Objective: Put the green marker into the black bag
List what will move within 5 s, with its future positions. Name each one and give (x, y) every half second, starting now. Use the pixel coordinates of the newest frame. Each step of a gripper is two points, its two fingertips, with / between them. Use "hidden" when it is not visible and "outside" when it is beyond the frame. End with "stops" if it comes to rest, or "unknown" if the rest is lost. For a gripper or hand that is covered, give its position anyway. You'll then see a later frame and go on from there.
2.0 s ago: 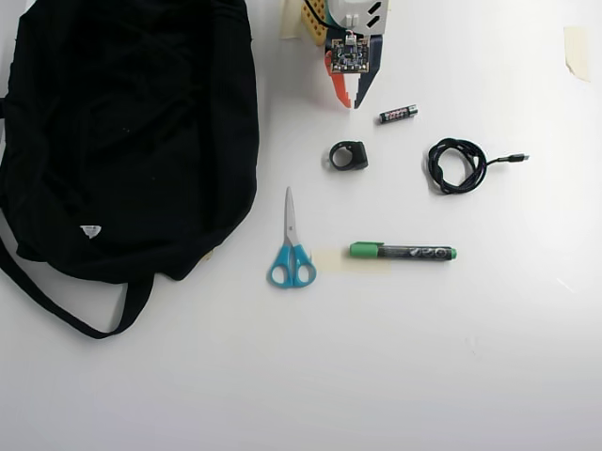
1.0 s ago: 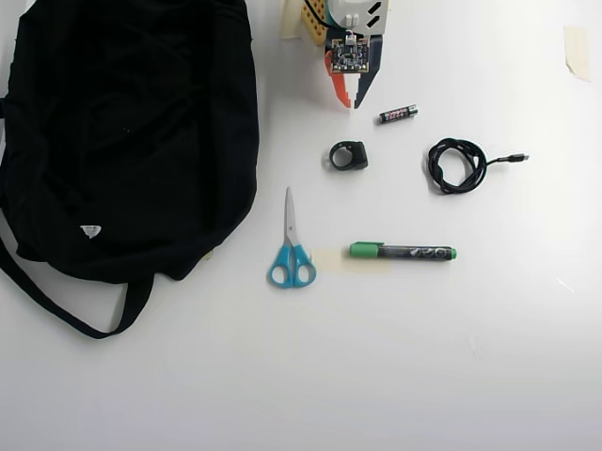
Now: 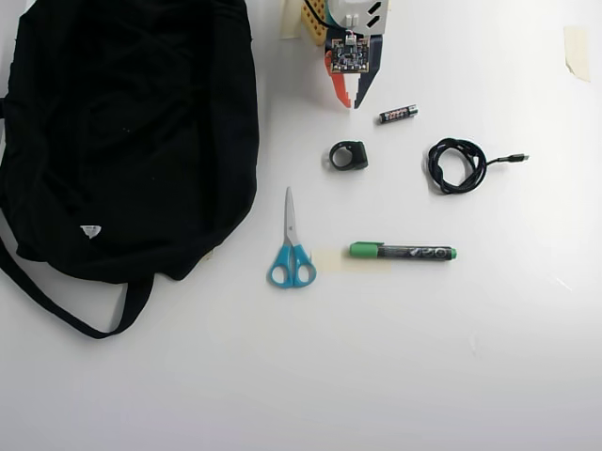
gripper: (355, 108)/(355, 108) (355, 108)/(355, 108) (361, 110)/(361, 110) (375, 126)/(375, 126) (391, 157)/(391, 157) (384, 226)/(384, 226) (384, 254)/(384, 254) (375, 255)/(375, 255) (373, 257)/(373, 257) (363, 228)/(362, 228) (360, 187)/(360, 187)

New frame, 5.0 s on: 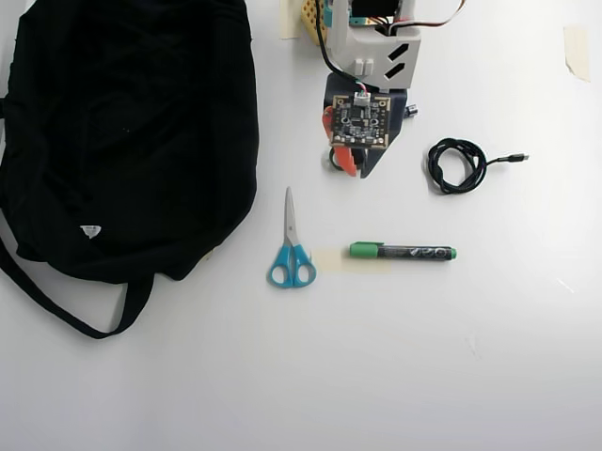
gripper: (360, 187)/(360, 187) (364, 165)/(364, 165) (364, 163)/(364, 163) (364, 163)/(364, 163) (364, 163)/(364, 163) (376, 173)/(376, 173) (384, 172)/(384, 172) (388, 172)/(388, 172) (384, 178)/(384, 178) (384, 192)/(384, 192) (385, 205)/(385, 205)

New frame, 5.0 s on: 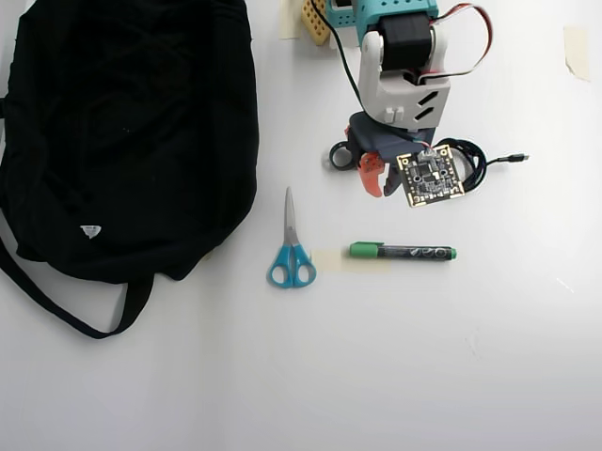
gripper: (385, 205)/(385, 205) (388, 219)/(387, 219) (387, 221)/(387, 221) (388, 225)/(388, 226) (385, 227)/(385, 227) (385, 247)/(385, 247) (383, 248)/(383, 248) (390, 241)/(390, 241) (424, 245)/(424, 245) (420, 252)/(420, 252) (413, 258)/(413, 258)

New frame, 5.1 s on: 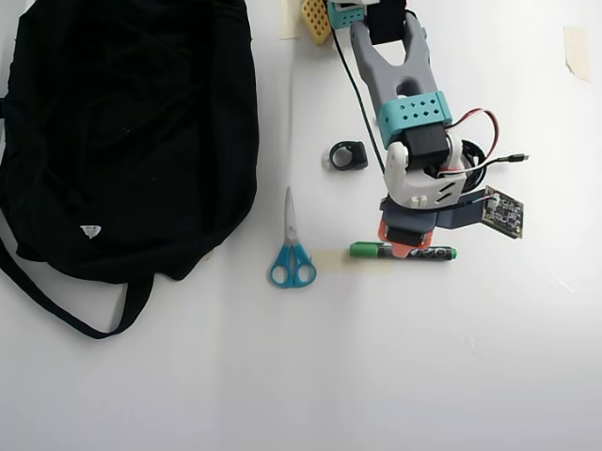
gripper: (412, 260)/(412, 260) (407, 265)/(407, 265) (408, 264)/(408, 264) (410, 262)/(409, 267) (409, 253)/(409, 258) (408, 251)/(408, 259) (409, 247)/(409, 260) (414, 243)/(414, 272) (410, 242)/(409, 270) (403, 242)/(402, 271) (401, 247)/(400, 276)

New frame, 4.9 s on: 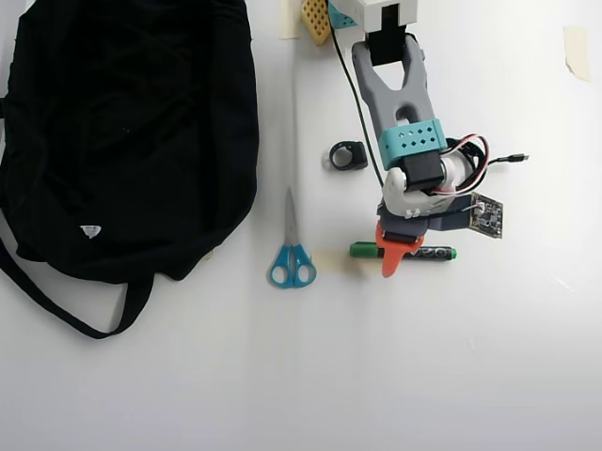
gripper: (402, 245)/(401, 274) (402, 252)/(402, 281) (400, 244)/(399, 273) (400, 248)/(399, 276) (400, 248)/(399, 276) (399, 248)/(398, 271) (396, 246)/(395, 269) (396, 244)/(395, 259) (396, 244)/(395, 258) (396, 244)/(396, 251) (396, 244)/(396, 249)

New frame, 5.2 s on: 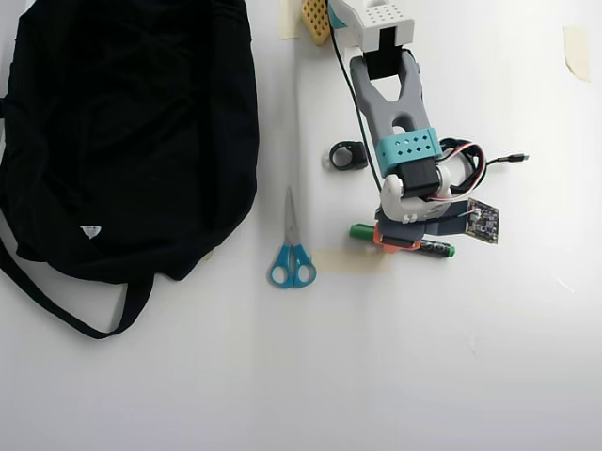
green marker: (403, 241) (402, 241) (402, 239) (402, 232) (403, 232) (404, 232) (395, 238) (386, 245) (362, 249) (342, 249) (341, 248)
gripper: (396, 244)/(396, 249) (396, 244)/(396, 249) (396, 244)/(396, 249) (398, 236)/(397, 241) (399, 236)/(398, 242) (399, 237)/(398, 242) (404, 239)/(402, 244) (401, 242)/(399, 247) (366, 248)/(362, 253) (355, 250)/(350, 253) (354, 250)/(349, 253)

